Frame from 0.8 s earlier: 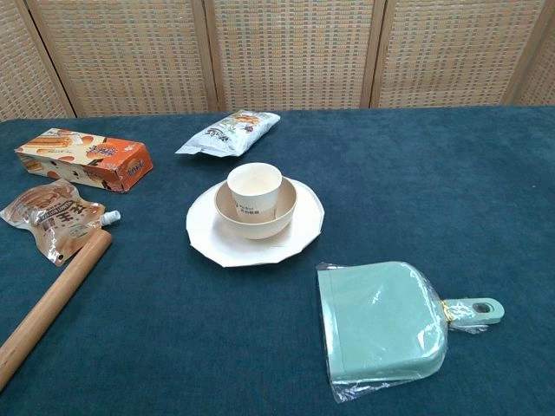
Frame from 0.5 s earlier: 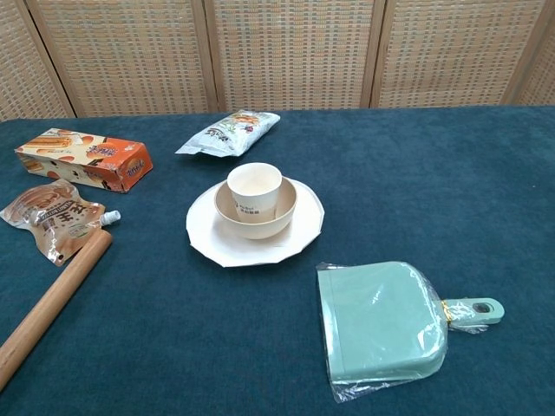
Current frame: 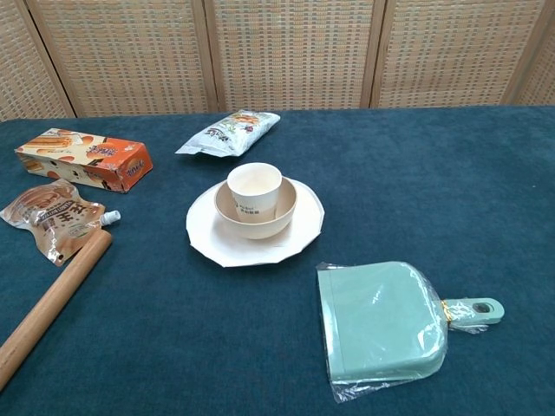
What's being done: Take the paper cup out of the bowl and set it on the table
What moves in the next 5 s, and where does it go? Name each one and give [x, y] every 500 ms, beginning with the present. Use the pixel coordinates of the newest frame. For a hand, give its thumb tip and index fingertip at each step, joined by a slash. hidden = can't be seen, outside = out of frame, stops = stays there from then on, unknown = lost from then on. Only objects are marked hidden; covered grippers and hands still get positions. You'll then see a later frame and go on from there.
white paper cup: [255, 193] [255, 193] [255, 193] [256, 193] [257, 185] [248, 153] [171, 152] [145, 166] [148, 176] stops
robot hand: outside outside [181, 181]/[220, 121] [224, 197]/[259, 150] [240, 192]/[267, 156] [232, 156]/[254, 120] [156, 154]/[176, 121] [130, 175]/[153, 136] [119, 169]/[150, 105] outside outside

